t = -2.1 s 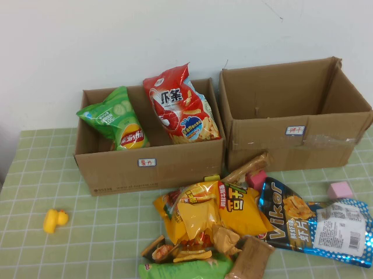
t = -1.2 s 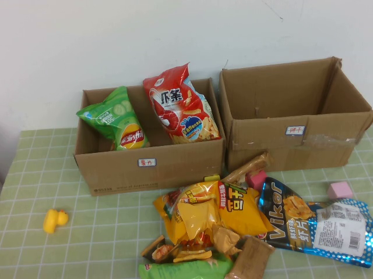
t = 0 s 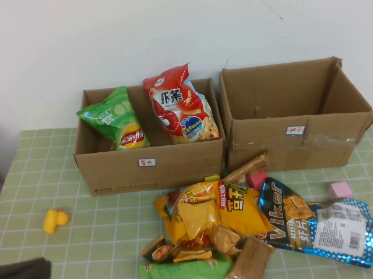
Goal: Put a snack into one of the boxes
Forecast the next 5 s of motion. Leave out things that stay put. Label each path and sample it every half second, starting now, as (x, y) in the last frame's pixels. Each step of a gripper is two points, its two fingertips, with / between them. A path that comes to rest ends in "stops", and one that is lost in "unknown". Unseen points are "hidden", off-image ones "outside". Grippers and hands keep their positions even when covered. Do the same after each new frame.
light green chip bag: (186, 274) (186, 274) (186, 274) (186, 274) (188, 274) (194, 271) (223, 254) (186, 155) (161, 84) (160, 103) (150, 116)
red shrimp stick bag: (181, 108) (181, 108) (181, 108) (181, 108) (181, 108) (181, 108) (181, 108) (181, 108) (181, 109) (182, 114) (178, 115)
small orange-yellow packet: (193, 256) (193, 256) (193, 256) (193, 256) (193, 256) hidden hidden (191, 277) stops
plain yellow packet: (197, 219) (197, 219) (197, 219) (197, 219) (196, 220) (194, 226) (195, 217) (197, 224) stops
flat brown packet: (251, 262) (251, 262) (251, 262) (251, 262) (251, 262) (255, 262) (277, 270) (283, 272) stops
small tan and dark brown packet: (226, 241) (226, 241) (226, 241) (226, 241) (226, 240) (226, 237) hidden (220, 274) stops
robot's left gripper: (47, 265)/(47, 265) outside outside outside outside outside outside (164, 187)/(170, 188) (138, 101)/(144, 102) (143, 115)/(148, 116) (116, 126)/(138, 130)

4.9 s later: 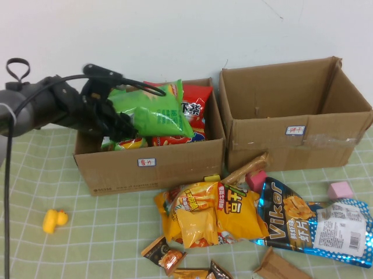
light green chip bag: (150, 114) (149, 124) (157, 138) (157, 138) (157, 138) (157, 138) (157, 138) (157, 138) (157, 138) (157, 138) hidden
small orange-yellow packet: (191, 277) (191, 277) (191, 277) (191, 277) (191, 277) (191, 277) hidden hidden hidden (184, 264) (255, 108)
plain yellow packet: (197, 227) (197, 227) (197, 227) (197, 227) (197, 227) (197, 227) hidden hidden hidden hidden (192, 266)
robot's left gripper: (124, 124)/(139, 128) (100, 103)/(123, 110) (85, 92)/(85, 92) (110, 220)/(110, 220) outside outside outside outside outside (186, 258)/(208, 267) (234, 116)/(259, 128)

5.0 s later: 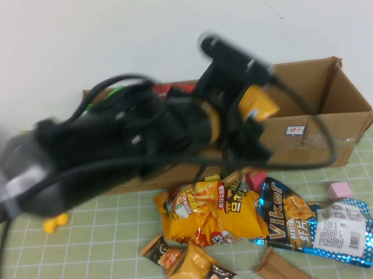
small orange-yellow packet: (255, 108) (268, 86) (264, 78) hidden hidden hidden hidden hidden hidden hidden hidden
robot's left gripper: (234, 116)/(259, 128) (260, 80)/(282, 89) (250, 85)/(269, 91) (224, 74)/(248, 84) (220, 89)/(220, 89) (195, 185)/(195, 186) (151, 261)/(152, 262) (145, 269)/(177, 276) (160, 248)/(188, 252) (150, 256)/(180, 259) (154, 261)/(175, 263)

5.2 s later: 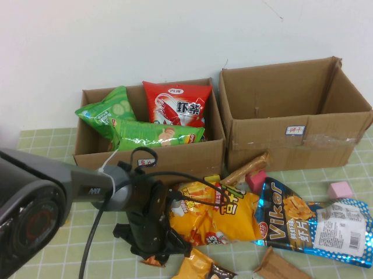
small black and orange packet: (155, 252) hidden (229, 86) (254, 76) hidden hidden hidden hidden hidden hidden hidden
large yellow snack bag: (212, 213) (214, 199) (205, 222) stops
long brown packet: (246, 170) (250, 168) (250, 177) (254, 183) stops
robot's left gripper: (159, 263)/(170, 264) (172, 174)/(179, 176) (227, 100)/(235, 101) (261, 86)/(268, 87) (255, 97)/(283, 103) (236, 48)/(236, 48) (171, 123)/(171, 124) (89, 199)/(90, 199) (39, 241)/(39, 241) outside outside

